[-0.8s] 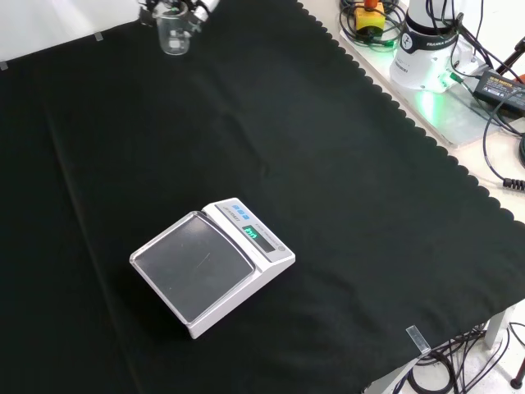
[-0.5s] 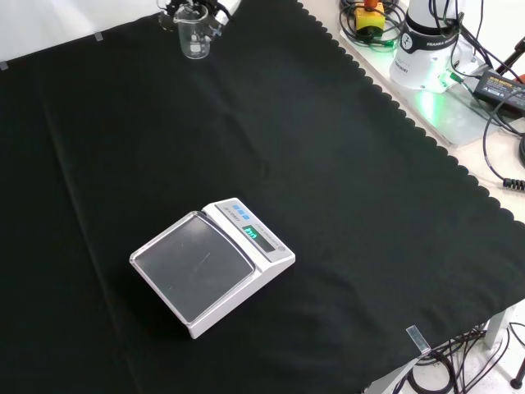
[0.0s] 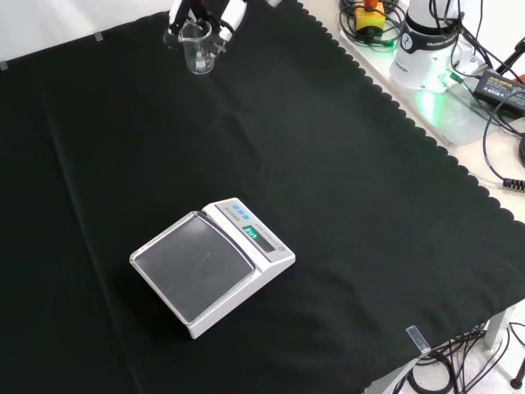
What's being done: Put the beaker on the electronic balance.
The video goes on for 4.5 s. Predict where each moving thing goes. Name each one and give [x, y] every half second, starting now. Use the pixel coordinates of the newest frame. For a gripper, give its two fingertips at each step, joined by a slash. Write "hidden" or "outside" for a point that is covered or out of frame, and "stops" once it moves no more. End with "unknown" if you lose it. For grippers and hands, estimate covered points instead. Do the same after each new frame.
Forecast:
clear glass beaker: [198, 48] [189, 70] [182, 121] [175, 173] [171, 219] [182, 241] [186, 246] [190, 242] stops
robot gripper: [173, 43]/[217, 49] [162, 66]/[208, 71] [155, 120]/[201, 122] [147, 175]/[195, 174] [144, 224]/[192, 220] [156, 248]/[200, 243] [159, 254]/[203, 248] [159, 245]/[206, 239] [135, 208]/[194, 199] [110, 171]/[182, 160]

